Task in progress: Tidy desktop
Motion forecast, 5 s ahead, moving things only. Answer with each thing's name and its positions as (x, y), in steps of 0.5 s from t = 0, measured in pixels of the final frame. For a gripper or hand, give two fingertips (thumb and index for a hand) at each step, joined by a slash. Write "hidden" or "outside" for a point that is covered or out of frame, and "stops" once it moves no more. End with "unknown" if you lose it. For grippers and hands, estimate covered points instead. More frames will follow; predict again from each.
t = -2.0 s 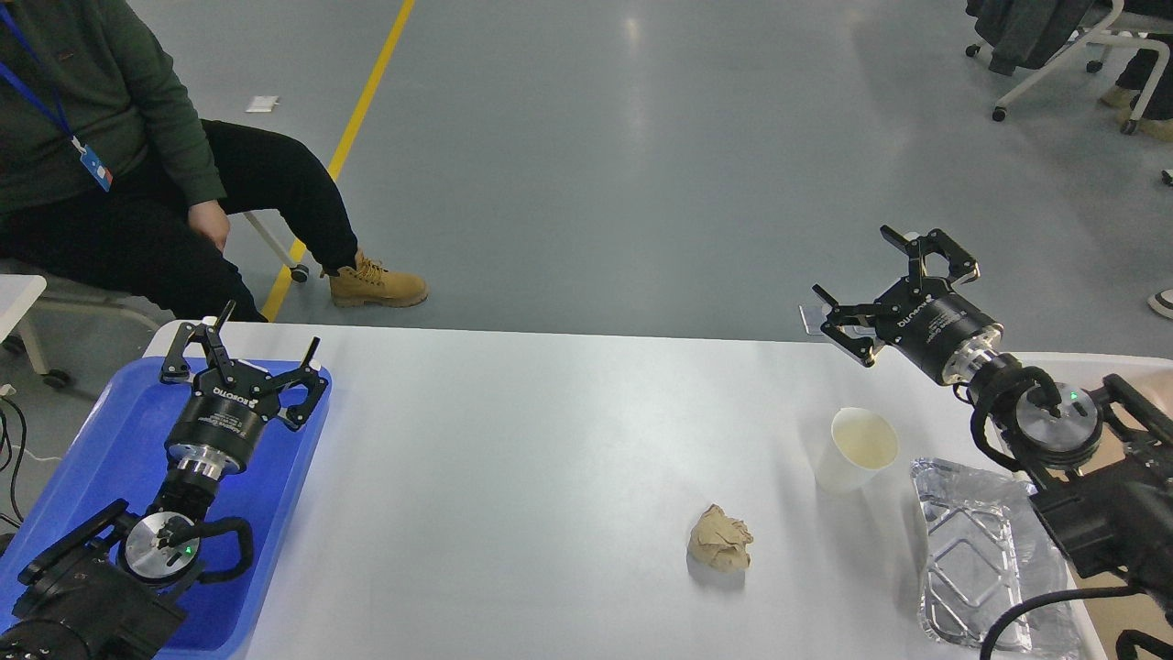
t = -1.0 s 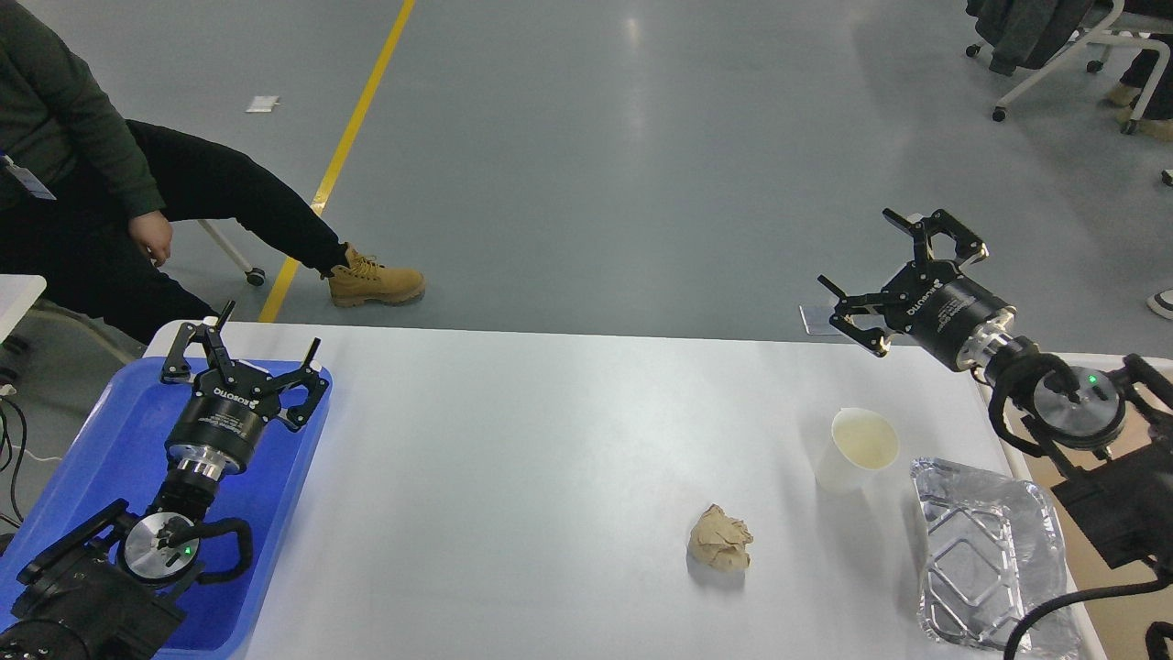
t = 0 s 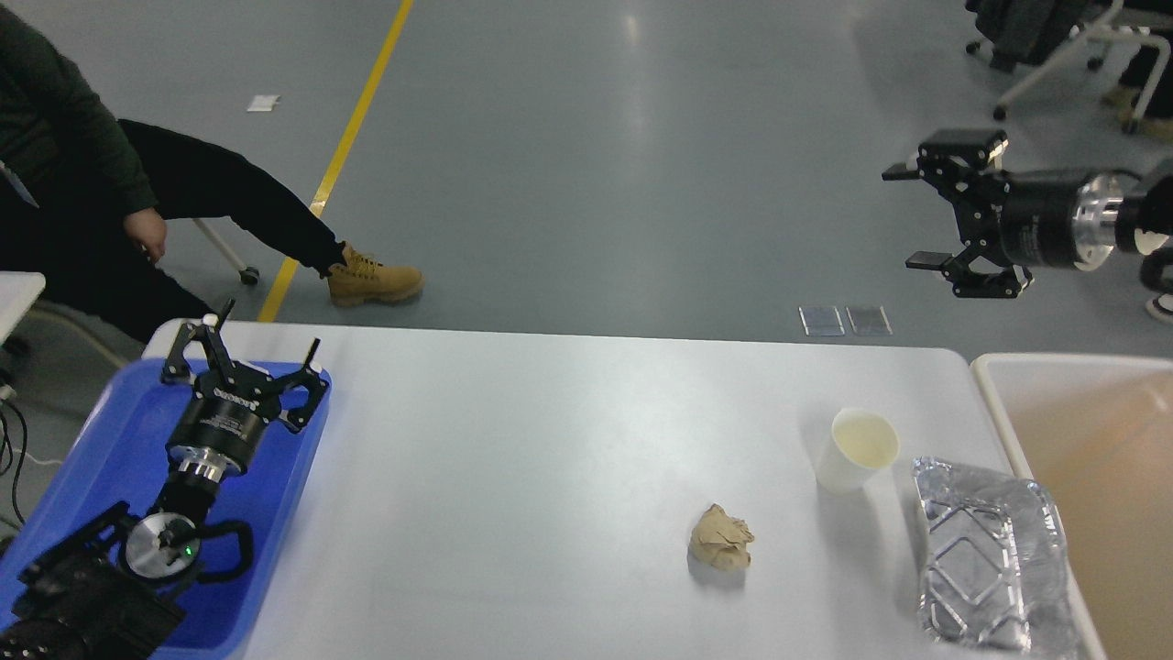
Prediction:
human hand on the left: (163, 244)/(154, 264) (165, 244)/(156, 262) (165, 244)/(156, 262) (165, 244)/(156, 262) (169, 242)/(159, 262) (169, 242)/(159, 262) (169, 242)/(160, 262) (170, 242)/(161, 262) (168, 242)/(160, 262) (121, 249)/(122, 270) (86, 240)/(88, 262)
robot's right gripper: (895, 158)/(914, 238) (874, 208)/(946, 247) (867, 268)/(954, 264) (864, 272)/(954, 252) (839, 253)/(930, 239) (900, 281)/(995, 259) (932, 337)/(1024, 311) (913, 361)/(994, 347) (871, 388)/(943, 382) (864, 405)/(926, 401) (870, 425)/(906, 423)

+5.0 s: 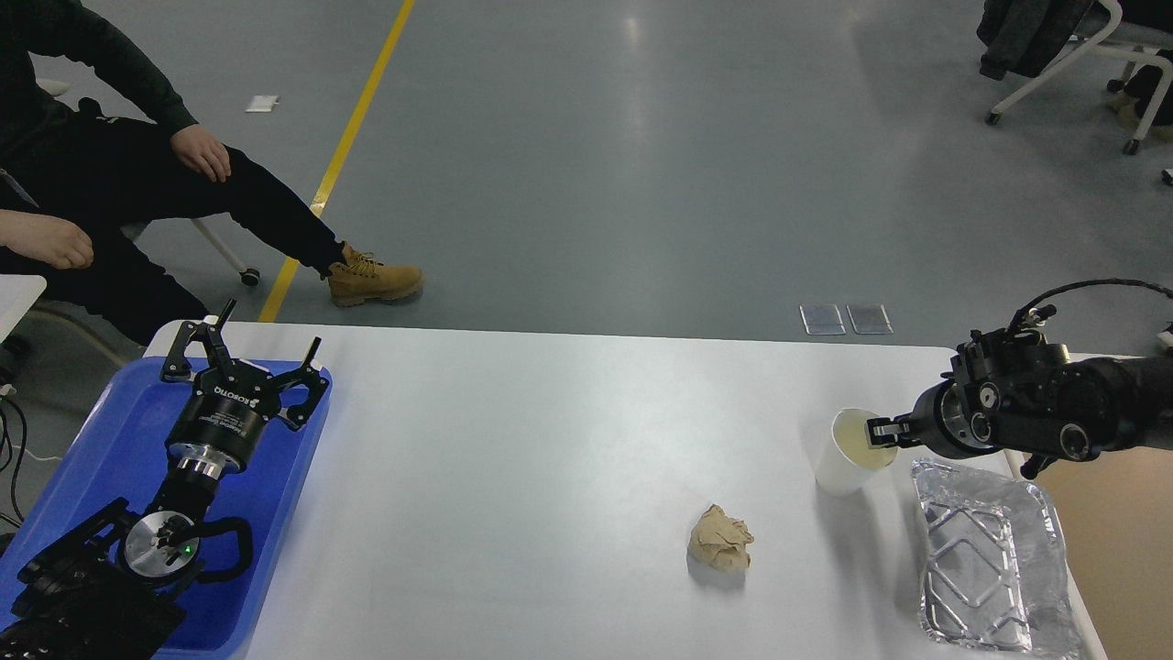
white paper cup: (856, 449) (860, 453) (870, 451) (903, 380) (972, 293) (1081, 170) hidden hidden hidden (1164, 484) hidden
human hand on the left: (86, 240)/(88, 262) (97, 229)/(99, 248) (97, 209)/(99, 226) (101, 239)/(101, 259) (103, 248)/(105, 269) (106, 255)/(108, 278) stops
human hand on the right: (194, 170)/(214, 180) (178, 147)/(200, 163) (208, 150)/(232, 169) stops
robot's right gripper: (870, 425)/(906, 423) (884, 438)/(884, 438) (886, 432)/(886, 432) (916, 355)/(916, 355) (976, 261)/(976, 261) (1128, 144)/(1128, 144) outside outside outside outside outside

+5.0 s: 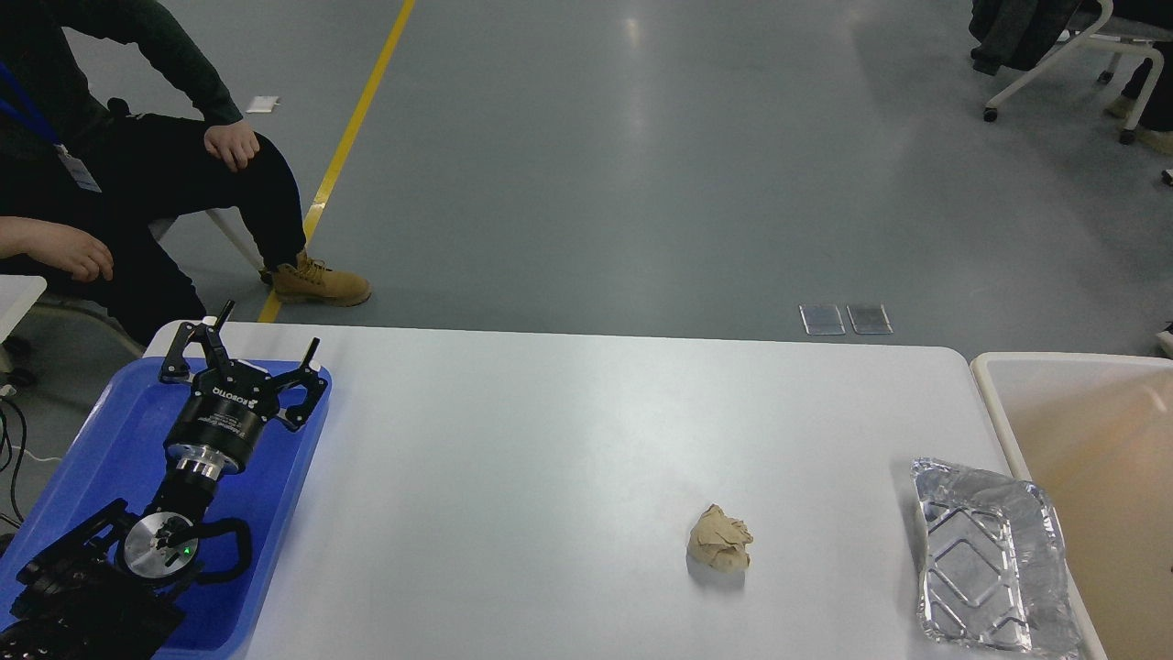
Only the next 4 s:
robot's right gripper: outside outside (1151, 241)/(1155, 321) (1081, 210)/(1118, 282) (989, 205)/(1050, 262) (901, 251)/(974, 294) (865, 305)/(953, 326) (825, 366)/(924, 358) (803, 399)/(907, 386)

